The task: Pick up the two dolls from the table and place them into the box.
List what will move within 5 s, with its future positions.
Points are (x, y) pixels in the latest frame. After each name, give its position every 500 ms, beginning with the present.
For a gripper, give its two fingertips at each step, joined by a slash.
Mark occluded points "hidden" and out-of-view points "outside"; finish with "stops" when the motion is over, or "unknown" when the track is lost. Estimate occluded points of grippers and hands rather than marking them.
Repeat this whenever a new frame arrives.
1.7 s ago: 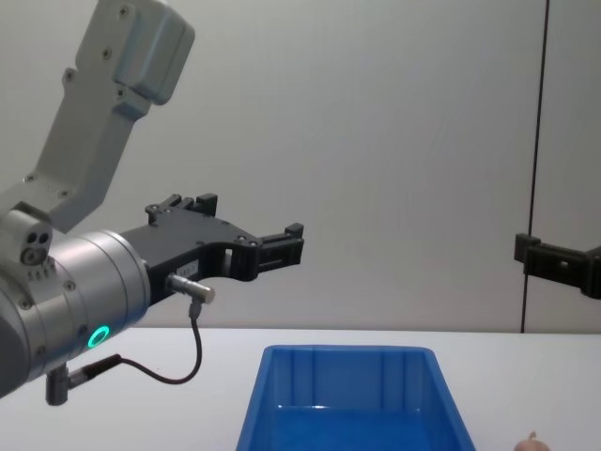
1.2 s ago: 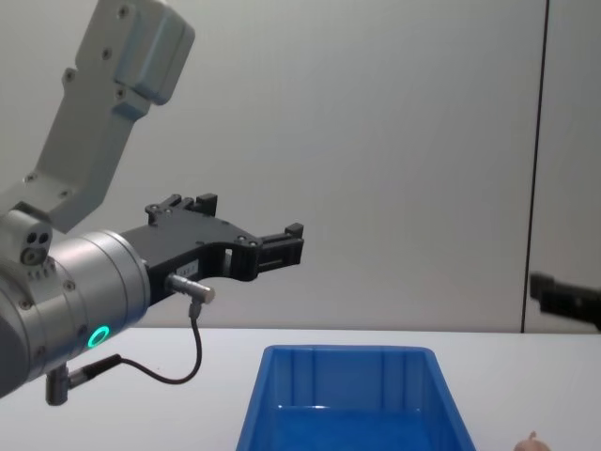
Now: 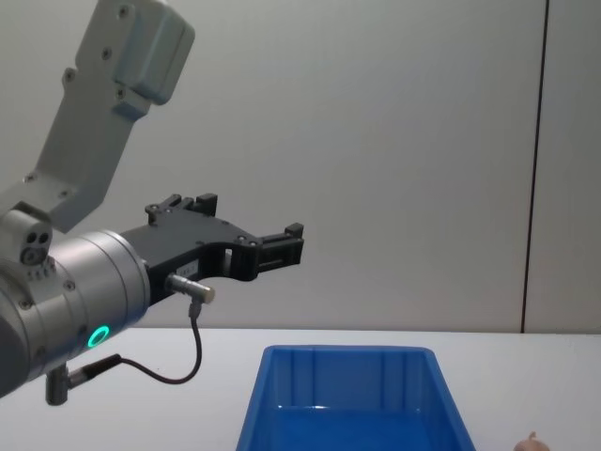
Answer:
brown lion figurine: hidden hidden hidden (598, 428) (578, 371) (494, 363) (444, 358) hidden hidden hidden hidden
right gripper: outside outside outside outside (578, 381)/(586, 363) (491, 370)/(509, 352) (423, 374)/(458, 350) (416, 382)/(473, 351) (471, 390)/(536, 361) (518, 430)/(581, 413) (531, 449)/(590, 449)

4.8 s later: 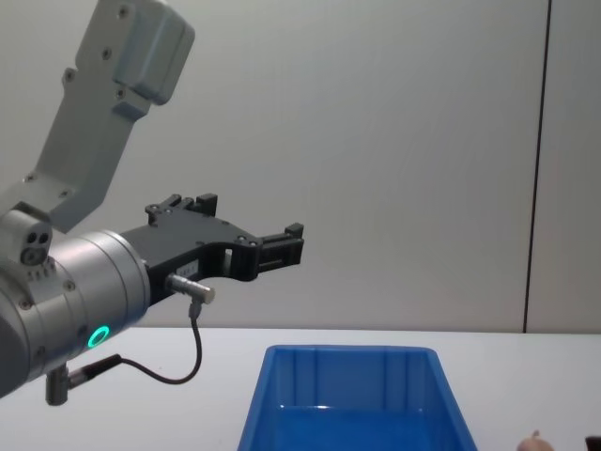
pink pig figurine: (535, 448) (552, 447) (534, 447) (521, 446) (521, 429) (504, 360) (447, 338) (405, 367) (382, 401) (360, 435) (360, 435)
left gripper: (210, 204)/(297, 235) (210, 204)/(297, 235) (210, 204)/(297, 235) (210, 204)/(297, 235) (210, 204)/(297, 235) (210, 204)/(297, 235) (210, 204)/(297, 235) (210, 204)/(297, 235) (210, 204)/(296, 235) (209, 205)/(296, 236) (171, 235)/(258, 270)
right gripper: (531, 449)/(590, 449) outside outside outside outside (490, 376)/(516, 362) (433, 347)/(462, 334) (421, 354)/(460, 338) (447, 356)/(499, 337) (473, 359)/(539, 335) (492, 362)/(557, 338)

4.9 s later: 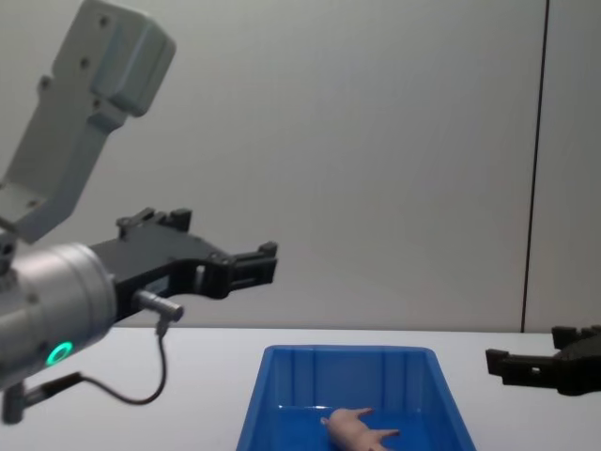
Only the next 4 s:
blue ball: hidden hidden hidden hidden hidden hidden (156, 449) (215, 370) (280, 414)
left gripper: (184, 219)/(270, 254) (119, 302)/(209, 335) (93, 389)/(185, 414) (90, 441)/(179, 445) outside outside (142, 449)/(164, 449) (200, 362)/(223, 375) (256, 297)/(293, 321)

